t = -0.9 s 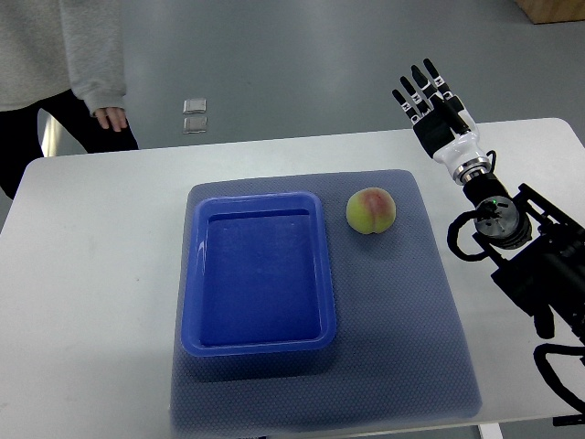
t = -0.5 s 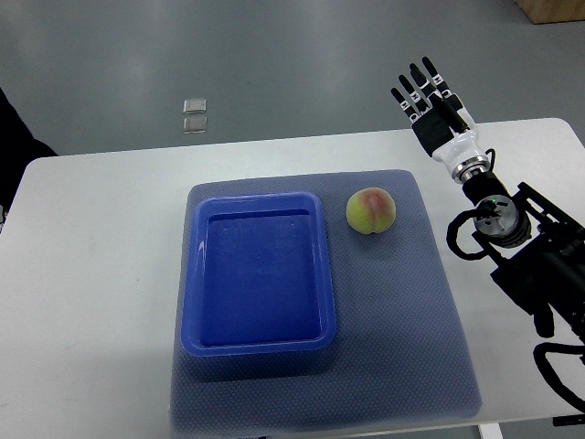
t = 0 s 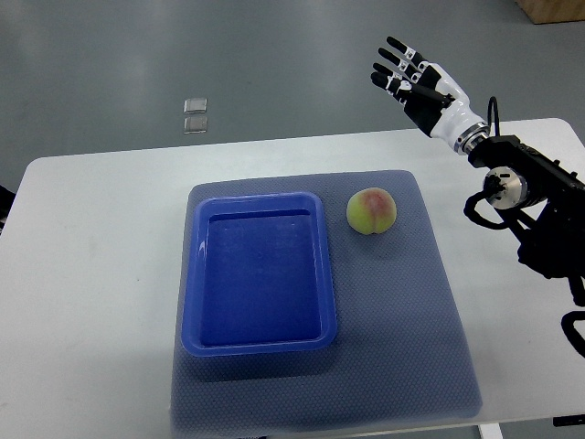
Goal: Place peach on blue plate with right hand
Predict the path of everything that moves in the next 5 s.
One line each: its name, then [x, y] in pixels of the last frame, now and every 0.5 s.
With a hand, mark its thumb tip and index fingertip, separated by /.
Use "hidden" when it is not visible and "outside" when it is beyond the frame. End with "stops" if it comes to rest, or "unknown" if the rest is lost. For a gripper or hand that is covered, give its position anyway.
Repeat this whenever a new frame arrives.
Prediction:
yellow-red peach: [371, 210] [371, 210] [371, 210] [370, 211] [369, 198] [370, 153] [327, 135] [236, 210] [260, 249] [260, 258] [261, 258]
black and white robot hand: [401, 88]/[389, 39] [364, 193]/[325, 149] [375, 216]/[340, 173] [379, 232]/[346, 188] [374, 220]/[346, 183] [378, 179]/[340, 142] [338, 165]/[293, 126] [248, 235]/[209, 202] [269, 268]/[233, 237] [272, 266]/[227, 225] [349, 160]/[320, 112]

